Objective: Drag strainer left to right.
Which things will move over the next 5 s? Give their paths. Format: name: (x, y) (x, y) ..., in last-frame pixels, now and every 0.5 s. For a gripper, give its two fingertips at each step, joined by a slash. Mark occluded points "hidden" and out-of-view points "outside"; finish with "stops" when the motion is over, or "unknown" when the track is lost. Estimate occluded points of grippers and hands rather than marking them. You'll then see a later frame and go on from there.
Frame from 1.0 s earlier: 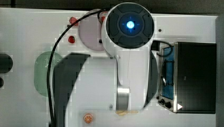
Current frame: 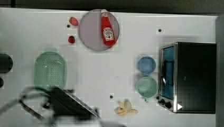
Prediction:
green oval strainer: (50, 74) (50, 74) (50, 74) (50, 74) (52, 75) (55, 75) (65, 75) (76, 74) (88, 73) (98, 74) (112, 74)
gripper: (92, 113)/(68, 95) (54, 94)/(39, 80) (51, 91)/(44, 75) (53, 89)/(50, 74) (64, 86)/(63, 72) (68, 82)/(67, 68) (76, 84)/(76, 70) (85, 83)/(85, 69) (97, 82)/(98, 69) (106, 83)/(106, 69) (121, 83)/(122, 69)

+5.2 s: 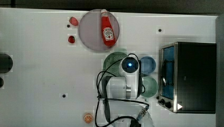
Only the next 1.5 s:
gripper: (125, 83)/(126, 69) (129, 84)/(129, 70) (127, 82)/(123, 67) (125, 87)/(116, 69)

